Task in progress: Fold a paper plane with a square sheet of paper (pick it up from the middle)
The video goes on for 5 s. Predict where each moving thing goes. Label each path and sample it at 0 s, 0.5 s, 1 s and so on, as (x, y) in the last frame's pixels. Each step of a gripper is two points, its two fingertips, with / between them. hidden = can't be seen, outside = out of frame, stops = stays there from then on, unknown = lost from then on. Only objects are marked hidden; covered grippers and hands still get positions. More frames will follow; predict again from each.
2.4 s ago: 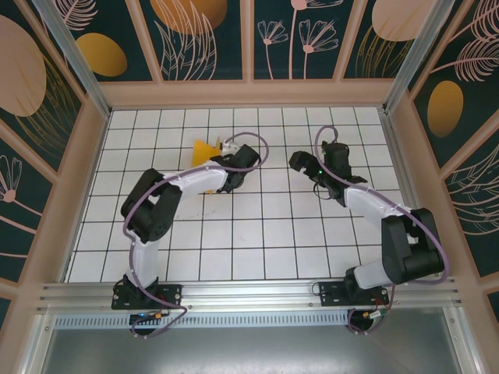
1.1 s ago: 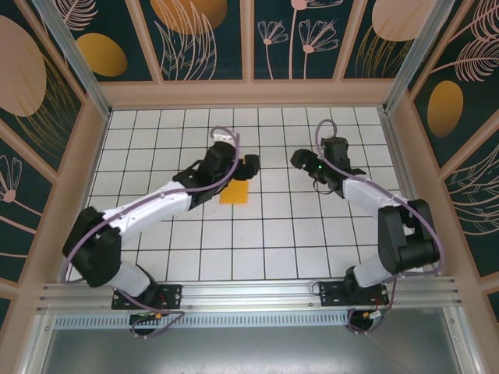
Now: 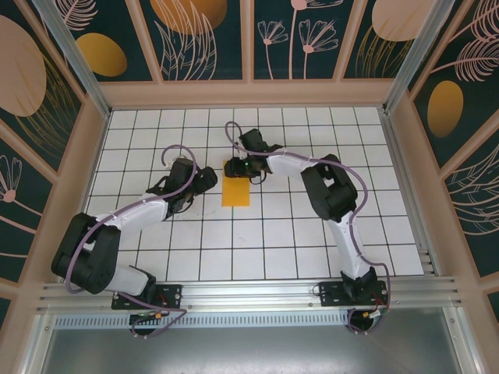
orange paper sheet: (236, 184) (251, 196) (251, 196) (251, 196) (251, 196) (250, 195) (251, 195) (251, 195) (250, 193) stops
robot's left gripper: (187, 187)/(210, 175) (220, 177)/(230, 171) (243, 182)/(249, 178) (241, 185)/(247, 182) (241, 185)/(247, 182) (241, 185)/(247, 182) (241, 186)/(247, 182) (241, 186)/(247, 182) (241, 186)/(248, 182) (238, 178)/(244, 175) (238, 181)/(243, 179)
robot's right gripper: (228, 174)/(238, 174) (246, 185)/(257, 187) (262, 198)/(273, 203) (258, 206)/(269, 211) (256, 214)/(265, 219) (257, 207)/(260, 209) (256, 211)/(262, 214) (261, 215)/(262, 216) (254, 203)/(254, 204) (251, 201)/(251, 201) (249, 199)/(249, 199)

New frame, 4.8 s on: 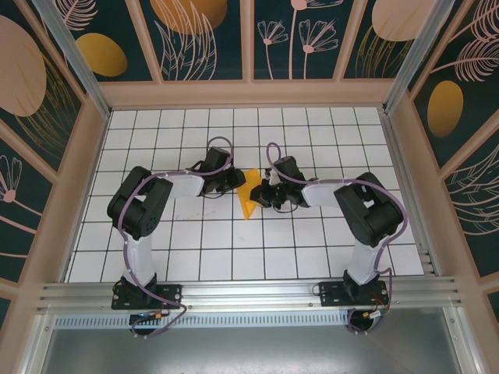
robot's left gripper: (238, 182)/(243, 180) (238, 181)/(243, 179) (238, 181)/(243, 179) (238, 181)/(243, 179) (239, 182)/(244, 179) (239, 182)/(244, 180) (239, 182)/(244, 180) (230, 174)/(235, 172) (240, 189)/(240, 188) (243, 193)/(243, 192) (241, 195)/(242, 195)

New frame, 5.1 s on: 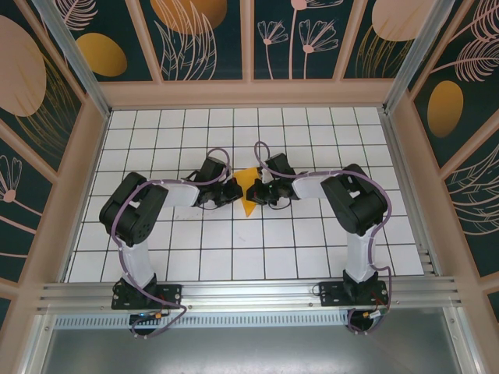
robot's left gripper: (241, 195)/(242, 195) (242, 195)/(242, 195) (241, 195)/(242, 195) (241, 195)/(242, 194) (241, 195)/(242, 194) (241, 195)/(242, 194) (241, 195)/(242, 194) (241, 194)/(242, 194) (241, 193)/(242, 193) (240, 198)/(242, 197) (246, 210)/(247, 209)
robot's right gripper: (247, 199)/(247, 199) (249, 206)/(249, 206) (246, 212)/(246, 212) (247, 216)/(247, 216) (247, 216)/(247, 216) (247, 204)/(247, 204) (249, 209)/(249, 209) (254, 194)/(254, 194) (255, 197)/(255, 197) stops

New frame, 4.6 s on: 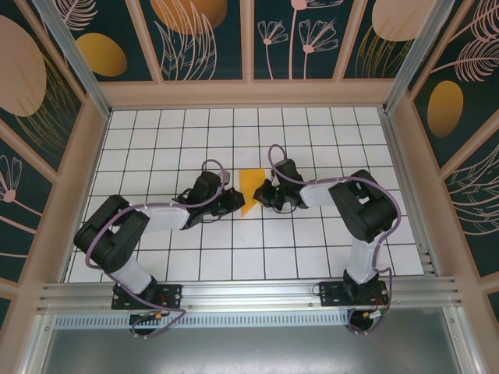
robot's left gripper: (244, 201)/(245, 200) (246, 210)/(247, 209) (246, 210)/(246, 210) (245, 210)/(246, 209) (245, 210)/(246, 210) (245, 210)/(246, 210) (246, 206)/(246, 206) (248, 204)/(248, 204) (242, 214)/(243, 214) (235, 199)/(236, 199) (244, 194)/(245, 194)
robot's right gripper: (254, 199)/(254, 199) (254, 199)/(254, 199) (250, 202)/(250, 202) (253, 202)/(253, 202) (269, 185)/(269, 185) (252, 194)/(252, 194) (253, 197)/(253, 197) (253, 197)/(253, 197) (253, 197)/(253, 197) (251, 201)/(251, 201) (262, 184)/(270, 190)

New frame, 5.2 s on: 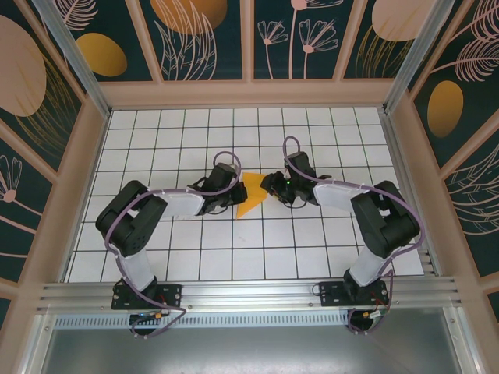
orange paper sheet: (252, 192) (252, 191) (252, 191) (252, 191) (252, 189) (251, 186) stops
robot's left gripper: (244, 193)/(245, 193) (241, 195)/(242, 195) (242, 196)/(242, 195) (242, 195)/(242, 195) (242, 195)/(242, 195) (239, 190)/(245, 189) (219, 181)/(233, 183) (223, 182)/(237, 190) (234, 187)/(243, 194) (241, 188)/(244, 191) (241, 191)/(243, 193)
robot's right gripper: (263, 186)/(271, 193) (261, 194)/(268, 200) (258, 192)/(265, 197) (259, 191)/(266, 197) (256, 191)/(260, 195) (259, 196)/(259, 196) (256, 181)/(256, 181) (254, 177)/(254, 178) (252, 183)/(252, 183) (251, 186)/(251, 186) (255, 177)/(263, 186)

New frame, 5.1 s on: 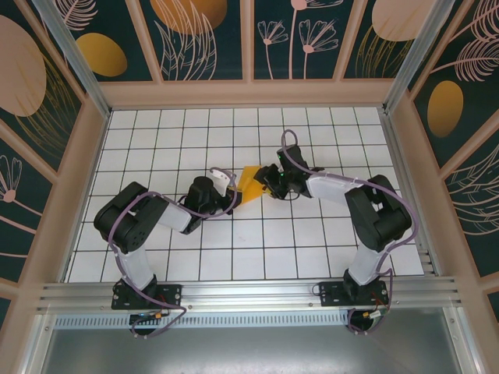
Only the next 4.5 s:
robot's right gripper: (256, 180)/(263, 188) (249, 181)/(256, 186) (249, 183)/(257, 189) (247, 183)/(256, 189) (247, 183)/(256, 189) (246, 180)/(255, 185) (247, 182)/(256, 188) (246, 182)/(255, 188) (246, 181)/(255, 186) (248, 185)/(257, 190)

